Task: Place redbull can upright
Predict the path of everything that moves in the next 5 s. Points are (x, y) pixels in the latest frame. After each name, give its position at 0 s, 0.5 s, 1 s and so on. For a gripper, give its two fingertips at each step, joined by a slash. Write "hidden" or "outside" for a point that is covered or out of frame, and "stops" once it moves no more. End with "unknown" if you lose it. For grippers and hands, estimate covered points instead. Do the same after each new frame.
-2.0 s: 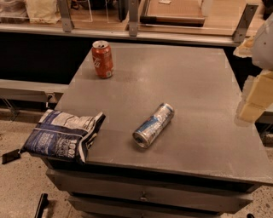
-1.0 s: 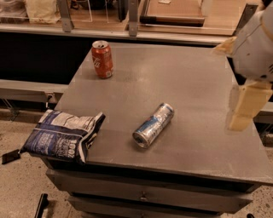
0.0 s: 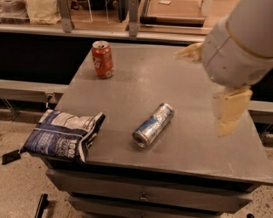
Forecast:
silver and blue Red Bull can: (154, 125) (154, 125) (154, 125) (154, 125) (154, 125) (152, 124) (146, 120) (147, 121) (152, 112) (158, 97) (164, 82)
robot gripper with yellow fingers: (174, 55)/(219, 136) (142, 77)/(198, 138) (109, 99)/(176, 141) (112, 105)/(170, 144) (114, 111)/(163, 147) (118, 118)/(155, 147) (125, 125)/(143, 141) (126, 126)/(145, 142) (129, 115)/(149, 133) (133, 97)/(153, 118) (138, 79)/(158, 103)

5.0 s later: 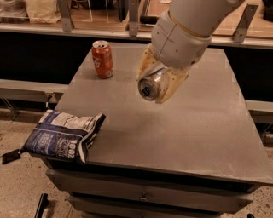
silver and blue Red Bull can: (164, 82) (158, 81) (153, 73) (146, 70) (144, 76) (144, 77) (143, 77) (141, 82) (139, 86) (138, 88) (137, 85)
robot gripper with yellow fingers: (138, 79)/(158, 103) (134, 75)/(151, 99) (131, 62)/(142, 88) (128, 54)/(136, 81) (131, 58)/(133, 83) (133, 58)/(133, 82) (136, 57)/(131, 80) (136, 60)/(130, 80) (137, 64)/(128, 80) (137, 66)/(127, 80) (137, 63)/(126, 80)

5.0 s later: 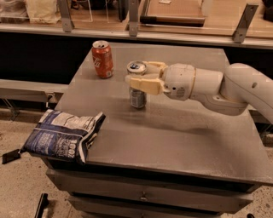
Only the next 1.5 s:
robot gripper with yellow fingers: (137, 63)/(126, 80) (145, 57)/(130, 87) (152, 51)/(133, 94) (157, 46)/(135, 99)

